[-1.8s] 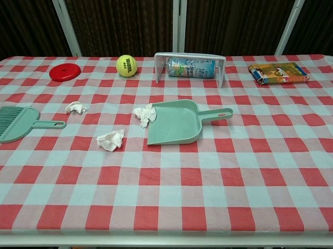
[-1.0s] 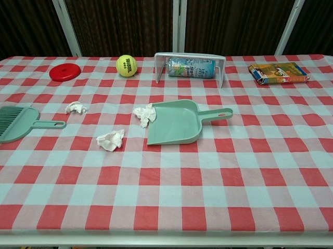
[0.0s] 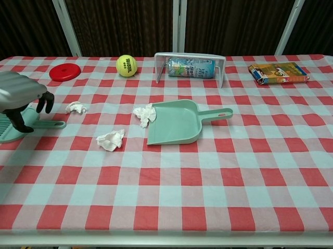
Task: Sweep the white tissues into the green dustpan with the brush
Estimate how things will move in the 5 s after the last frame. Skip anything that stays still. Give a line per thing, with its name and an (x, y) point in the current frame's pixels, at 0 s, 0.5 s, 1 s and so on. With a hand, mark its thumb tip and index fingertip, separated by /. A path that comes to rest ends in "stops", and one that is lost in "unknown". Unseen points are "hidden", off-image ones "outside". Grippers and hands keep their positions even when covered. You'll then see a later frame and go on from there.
green hand brush: (23, 124) (23, 124) (24, 124) (25, 123) (20, 105) (13, 105) (12, 107) (13, 108) (12, 105) (22, 106) (56, 108)
green dustpan: (180, 121) (180, 121) (180, 121) (180, 121) (180, 121) (180, 121) (179, 121) (179, 121) (174, 119) (186, 118) (184, 122)
crumpled white tissue: (145, 115) (145, 115) (145, 115) (145, 115) (145, 115) (145, 115) (145, 115) (145, 115) (135, 116) (138, 118) (139, 119)
left robot hand: (33, 130)/(48, 112) (36, 132)/(49, 118) (40, 131)/(51, 119) (45, 128)/(52, 118) (37, 103)/(39, 94) (28, 103)/(29, 93) (28, 105)/(29, 95) (28, 107)/(30, 96) (27, 103)/(28, 93) (39, 99)/(40, 90) (72, 101)/(73, 92)
right robot hand: outside outside outside outside outside (253, 115)/(239, 96) (226, 122)/(216, 108) (215, 121)/(207, 109) (209, 117)/(202, 106) (222, 108)/(213, 100) (217, 110)/(209, 102)

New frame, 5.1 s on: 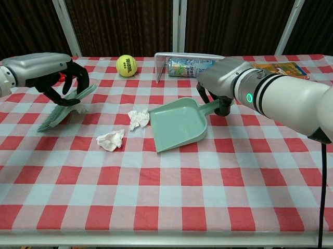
green hand brush: (64, 109) (100, 111) (114, 105) (105, 116) (119, 122) (150, 118) (158, 106) (144, 104) (103, 103) (57, 112) (66, 121)
green dustpan: (182, 122) (172, 124) (168, 125) (166, 126) (163, 127) (160, 127) (159, 124) (161, 121) stops
small crumpled white tissue: (76, 108) (108, 113) (125, 117) (131, 120) (136, 121) (156, 121) (163, 117) (163, 112) stops
crumpled white tissue: (111, 140) (113, 140) (120, 140) (127, 141) (130, 142) (148, 137) (158, 129) (152, 125) (149, 124) stops
crumpled white tissue: (139, 119) (140, 120) (144, 123) (145, 125) (149, 126) (166, 126) (170, 123) (168, 121) stops
left robot hand: (80, 101)/(81, 93) (114, 101)/(115, 93) (128, 91)/(130, 84) (118, 100)/(118, 93) (132, 106)/(131, 99) (165, 101)/(163, 95) (171, 87)/(168, 82) (157, 85)/(154, 79) (118, 89)/(117, 81) (73, 105)/(78, 94) (66, 106)/(80, 89)
right robot hand: (215, 111)/(208, 103) (206, 115)/(198, 107) (201, 116)/(193, 107) (199, 116)/(191, 108) (196, 117)/(188, 109) (194, 118)/(186, 109) (195, 119)/(186, 108) (198, 120)/(181, 97) (228, 101)/(207, 65) (289, 79)/(270, 33) outside

